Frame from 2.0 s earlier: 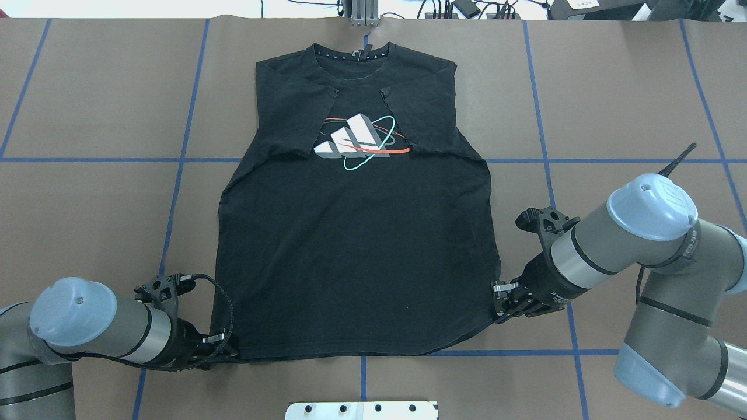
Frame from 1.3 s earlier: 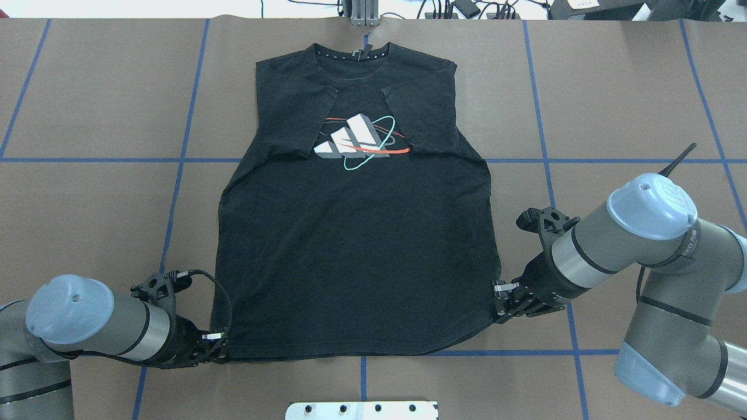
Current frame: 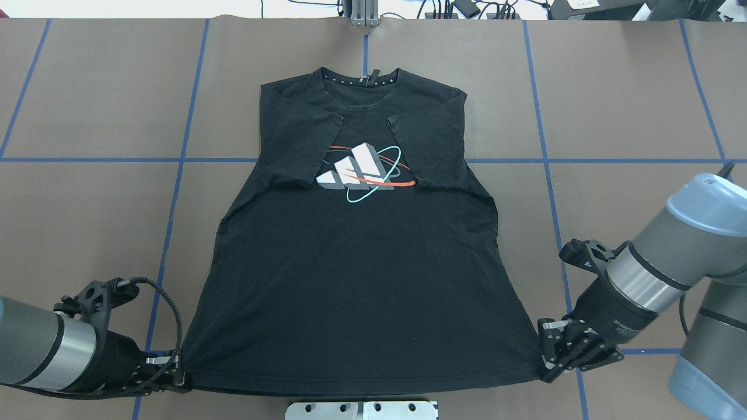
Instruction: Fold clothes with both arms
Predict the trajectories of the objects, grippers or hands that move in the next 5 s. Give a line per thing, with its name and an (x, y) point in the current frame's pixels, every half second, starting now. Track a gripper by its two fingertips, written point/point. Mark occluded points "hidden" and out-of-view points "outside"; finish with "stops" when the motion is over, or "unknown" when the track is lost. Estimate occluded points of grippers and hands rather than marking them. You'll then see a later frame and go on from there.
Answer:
black printed T-shirt: (363, 249) (366, 265) (369, 267) (369, 239) (369, 212) (367, 200) (365, 192) (365, 187) (365, 184) stops
robot's left gripper: (189, 385)/(191, 384) outside (189, 417)/(190, 416) (207, 331)/(208, 331) (222, 260)/(224, 260) (214, 199)/(215, 198) (224, 167)/(225, 166) (227, 150)/(228, 150) (224, 146)/(225, 145) (235, 130)/(236, 129) (231, 111)/(232, 110)
robot's right gripper: (541, 377)/(542, 377) (579, 404)/(580, 404) (569, 389)/(570, 389) (550, 311)/(551, 312) (547, 254)/(548, 255) (536, 196)/(537, 197) (518, 148)/(519, 149) (511, 128)/(512, 128) (516, 128)/(517, 129) (506, 117)/(506, 118) (500, 102)/(501, 102)

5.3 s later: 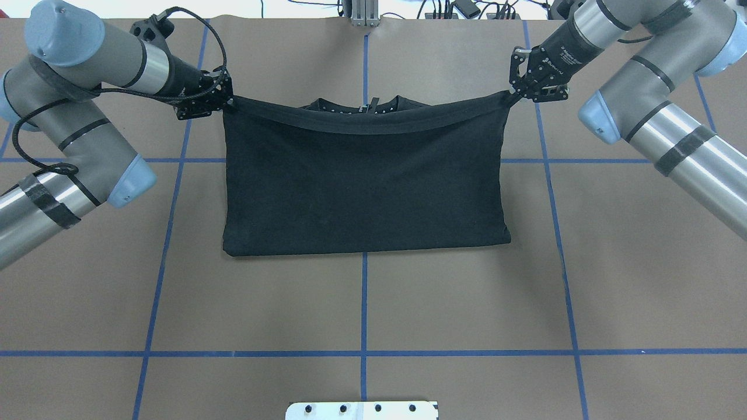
black printed T-shirt: (365, 176) (366, 174) (366, 175) (365, 178) (365, 178) (365, 178) (365, 178) (365, 178) (365, 178) (365, 179) (367, 205)
robot's left gripper: (234, 109)/(235, 108) (230, 112)/(231, 112) (240, 106)/(241, 106) (241, 107)/(251, 100) (223, 112)/(254, 91) (217, 104)/(251, 80) (219, 99)/(254, 75) stops
robot's right gripper: (505, 104)/(506, 104) (511, 108)/(512, 109) (504, 102)/(505, 103) (494, 100)/(499, 103) (485, 88)/(515, 110) (485, 123)/(520, 146) (479, 191)/(516, 209) (477, 212)/(514, 228) (477, 218)/(511, 232) (484, 225)/(497, 230) (490, 237)/(492, 237)

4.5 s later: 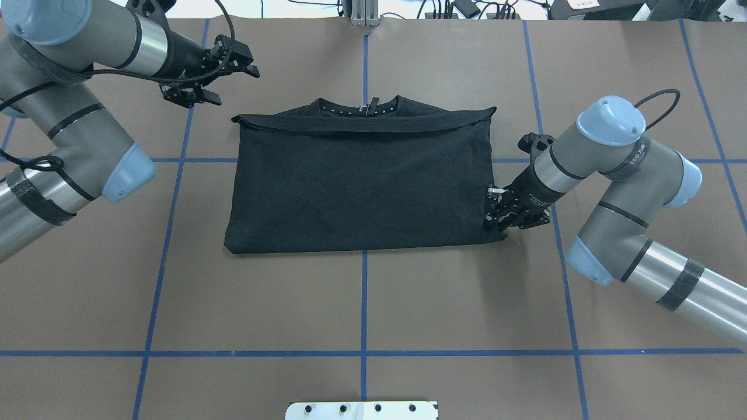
black printed T-shirt: (365, 178) (366, 205) (368, 231) (369, 257) (374, 265) (379, 271) stops
robot's left gripper: (221, 100)/(256, 75) (221, 100)/(256, 76) (219, 100)/(255, 76) (215, 104)/(250, 79) (216, 110)/(251, 86) (223, 155)/(259, 135) (217, 199)/(253, 182) (214, 221)/(250, 206) (219, 232)/(255, 217) stops
robot's right gripper: (484, 225)/(498, 230) (490, 236)/(492, 237) (475, 299)/(476, 299) (441, 384)/(443, 384) (428, 385)/(453, 390) (431, 287)/(476, 304) (445, 240)/(488, 262) stops

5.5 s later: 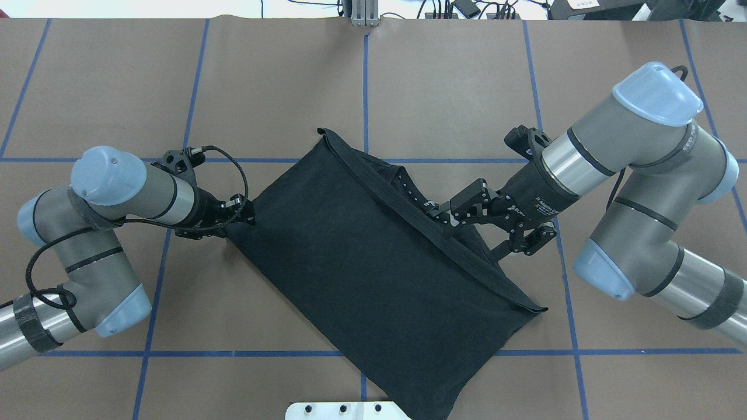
black printed T-shirt: (381, 273) (381, 273) (381, 273) (375, 263) (369, 253) (370, 234) (366, 214) (362, 201) stops
robot's left gripper: (225, 233)/(253, 222) (228, 232)/(251, 223) (241, 227)/(241, 226) (232, 214)/(232, 214) (239, 175)/(240, 174) (272, 130)/(272, 130) (296, 91)/(296, 91) (301, 77)/(301, 77) (297, 72)/(298, 72) (287, 62)/(303, 53) (239, 68)/(276, 50)
robot's right gripper: (446, 236)/(489, 258) (446, 236)/(489, 258) (446, 236)/(489, 258) (448, 233)/(490, 255) (452, 222)/(494, 245) (453, 218)/(495, 241) (456, 213)/(498, 237) (458, 212)/(499, 236) (454, 215)/(495, 238) (446, 214)/(487, 236) (420, 214)/(461, 231)

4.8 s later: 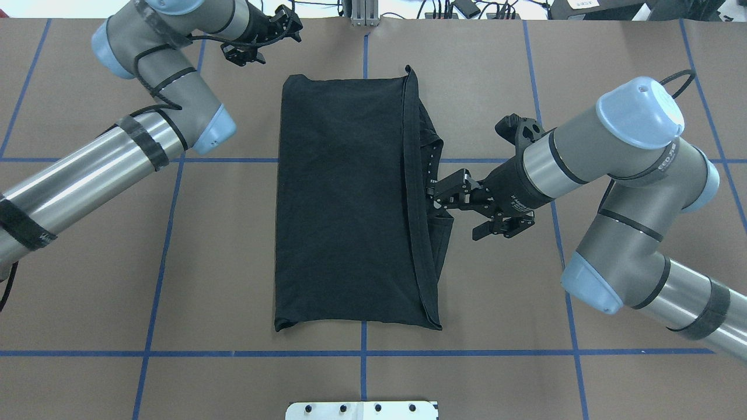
robot's left gripper: (265, 60)/(295, 42) (217, 78)/(254, 62) (174, 102)/(214, 90) (152, 120)/(192, 109) (150, 123)/(191, 111) (150, 123)/(191, 111) stops
robot's right gripper: (431, 214)/(472, 234) (416, 219)/(457, 231) (423, 252)/(468, 250) (414, 292)/(460, 280) (411, 303)/(455, 285) (415, 306)/(457, 288) (418, 308)/(459, 289) (421, 308)/(462, 289) (434, 299)/(474, 281) (473, 283)/(513, 264) (475, 263)/(517, 245)

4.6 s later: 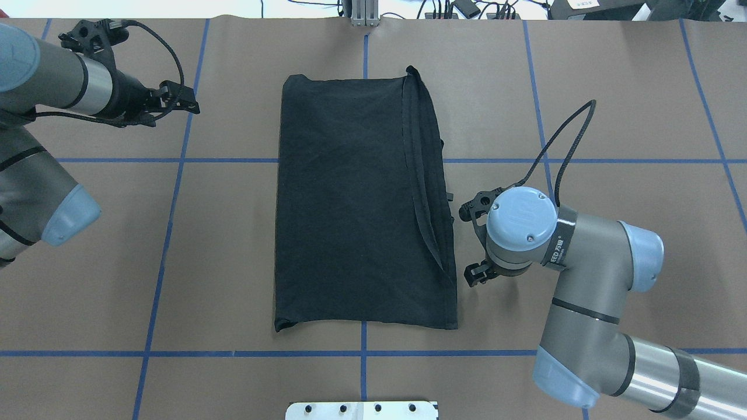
robot's right gripper: (483, 278)/(523, 259) (464, 258)/(506, 240) (424, 242)/(465, 224) (407, 239)/(446, 221) (411, 241)/(450, 223) (418, 241)/(457, 224) (423, 239)/(462, 222) (442, 228)/(481, 212) (470, 216)/(509, 200) (459, 202)/(500, 187) (431, 192)/(470, 175)

